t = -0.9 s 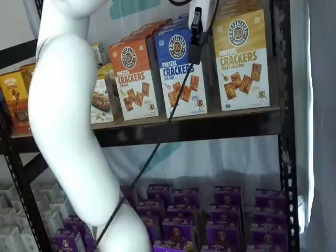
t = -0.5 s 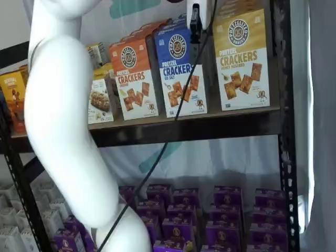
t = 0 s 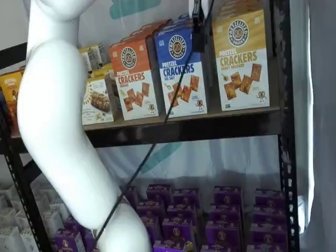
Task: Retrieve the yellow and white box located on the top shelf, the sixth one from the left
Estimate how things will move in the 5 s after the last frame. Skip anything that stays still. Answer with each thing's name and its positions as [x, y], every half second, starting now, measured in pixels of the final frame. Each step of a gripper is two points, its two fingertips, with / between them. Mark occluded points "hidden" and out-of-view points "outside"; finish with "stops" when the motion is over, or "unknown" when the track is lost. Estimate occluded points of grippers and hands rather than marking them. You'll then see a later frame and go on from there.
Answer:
yellow and white cracker box: [242, 61] [242, 61] [242, 61] [242, 61] [242, 62] [241, 62] [241, 62] [241, 62] [241, 62] [236, 62] [232, 61]
black two-finger gripper: [198, 38]/[198, 51] [201, 31]/[206, 43] [214, 31]/[217, 41] [223, 36]/[226, 44] [226, 37]/[228, 43] [228, 39]/[230, 43] [229, 40]/[231, 44] [229, 40]/[231, 44] [229, 40]/[231, 44] [225, 38]/[227, 41] [220, 35]/[223, 39]

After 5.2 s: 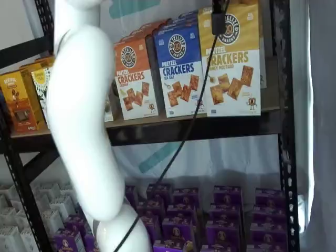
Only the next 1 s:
yellow and white cracker box: [230, 60] [209, 80] [189, 100]
black two-finger gripper: [218, 34]/[222, 38] [196, 55]/[200, 57] [174, 75]/[179, 76]

